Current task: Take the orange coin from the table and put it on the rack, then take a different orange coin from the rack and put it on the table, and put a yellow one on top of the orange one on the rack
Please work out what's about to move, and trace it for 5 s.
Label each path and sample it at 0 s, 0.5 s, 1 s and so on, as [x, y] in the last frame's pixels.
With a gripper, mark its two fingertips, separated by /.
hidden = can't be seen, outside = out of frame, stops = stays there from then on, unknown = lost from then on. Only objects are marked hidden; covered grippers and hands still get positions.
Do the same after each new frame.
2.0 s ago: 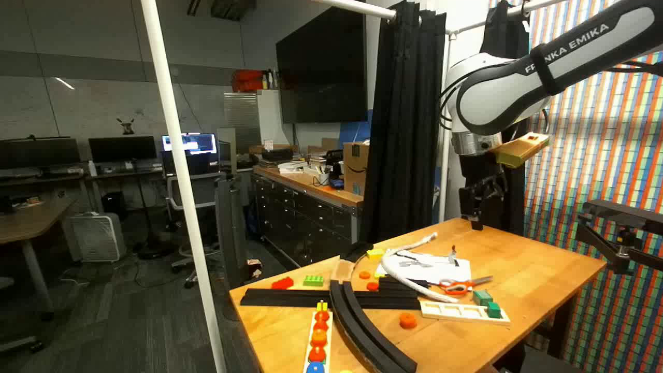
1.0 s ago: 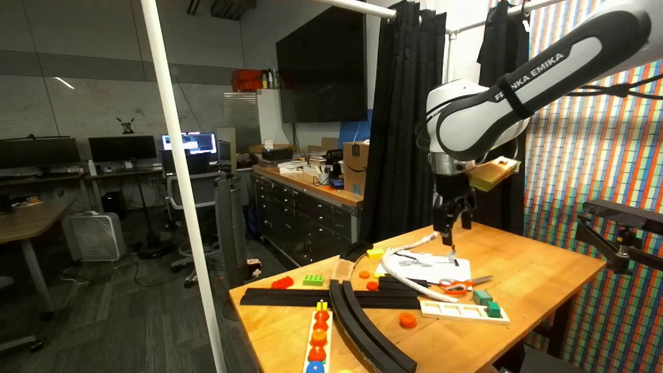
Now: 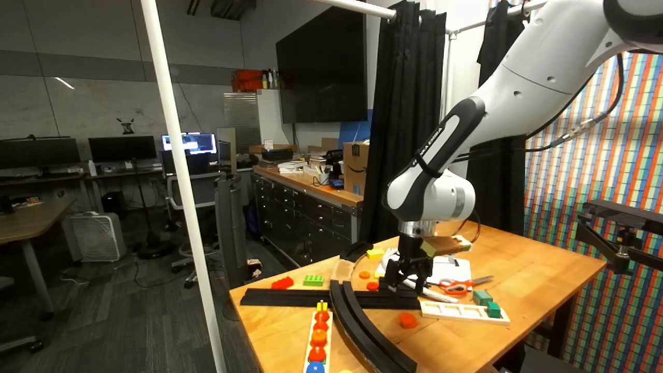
orange coin: [408, 321] [408, 321] [408, 321] [408, 321] [408, 321] [408, 321] [406, 321] [405, 320] [405, 310] [389, 290] [361, 278]
gripper: [419, 292]/[396, 299] [412, 306]/[389, 313] [414, 311]/[388, 319] [412, 313]/[385, 321] [414, 315]/[386, 322] [416, 315]/[388, 321] [413, 317]/[393, 322] [409, 317]/[397, 320] [410, 307]/[398, 310] [395, 286]/[383, 291] [363, 273]/[353, 278]

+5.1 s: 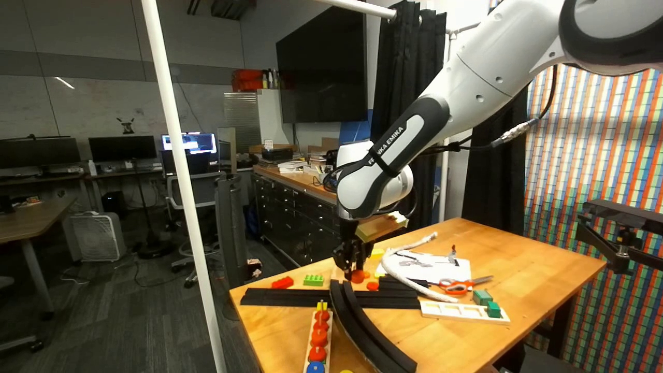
orange coin: [357, 277] [339, 284] [328, 287] [323, 291] [322, 294] stops
gripper: [360, 273]/[350, 278] [340, 280]/[331, 286] [330, 283]/[322, 289] [324, 288]/[316, 294] [323, 290]/[315, 296] stops

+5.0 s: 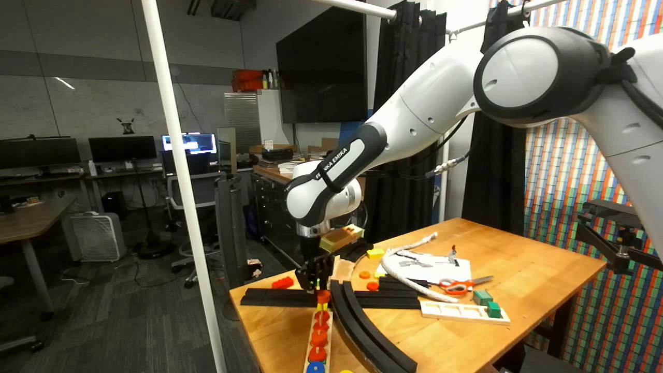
orange coin: [323, 296] [323, 300] [322, 303] [322, 308] stops
gripper: [324, 293]/[316, 300] [324, 294]/[315, 301] [323, 299]/[315, 306] [327, 298]/[313, 309] [331, 294]/[311, 309] [330, 292]/[308, 308] [333, 305]/[310, 326] [330, 312]/[301, 329] [327, 320]/[293, 329] [322, 333]/[285, 338] [324, 335]/[288, 338]

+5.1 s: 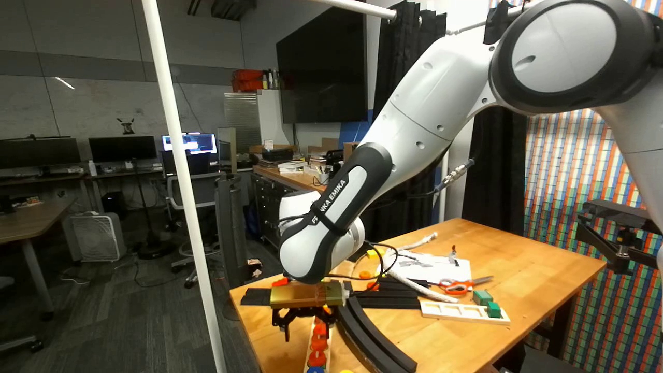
orange coin: [319, 341] [319, 341] [319, 341] [319, 341] [319, 341] [319, 339] [318, 334] [328, 327] [350, 321] [373, 315] [385, 323]
gripper: [326, 335]/[290, 338] [332, 335]/[296, 338] [333, 333]/[297, 335] [334, 332]/[298, 334] [333, 335]/[302, 336] [326, 338]/[310, 339] [327, 333]/[310, 334] [333, 326]/[317, 326] [356, 320]/[340, 319] [380, 316]/[364, 313] [394, 324]/[378, 320]

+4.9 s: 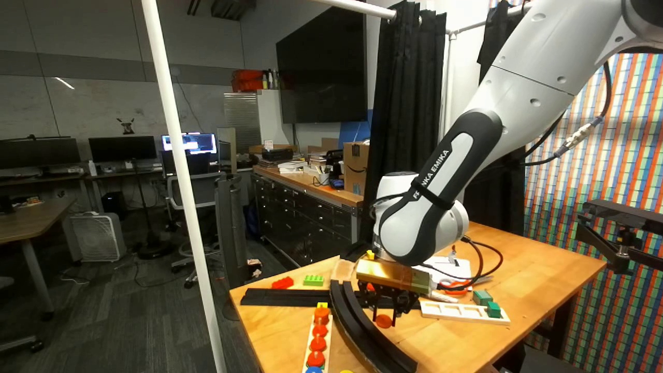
orange coin: [383, 321] [395, 331] [399, 333] [405, 338] [408, 343] stops
gripper: [392, 323]/[376, 319] [404, 333]/[387, 328] [408, 336]/[392, 330] [414, 342]/[398, 335] [417, 346]/[400, 339] [425, 343]/[390, 330] [405, 332]/[368, 326] [391, 316]/[352, 314] [373, 320]/[334, 321] [362, 332]/[322, 335] [354, 351]/[313, 358]

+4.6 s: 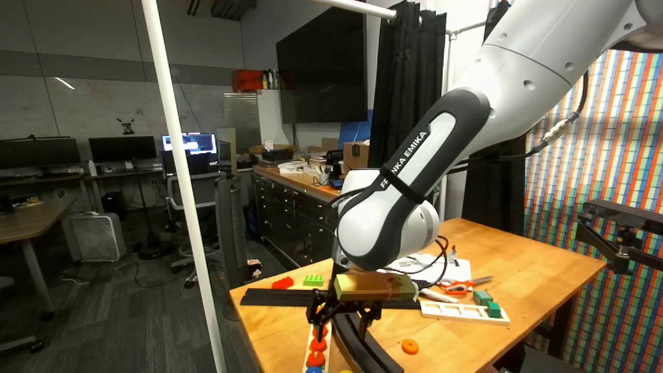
gripper: [359, 335]/[320, 339] [354, 356]/[314, 363] outside outside outside [367, 365]/outside [362, 365]/outside [361, 368]/outside [356, 372]/outside outside outside

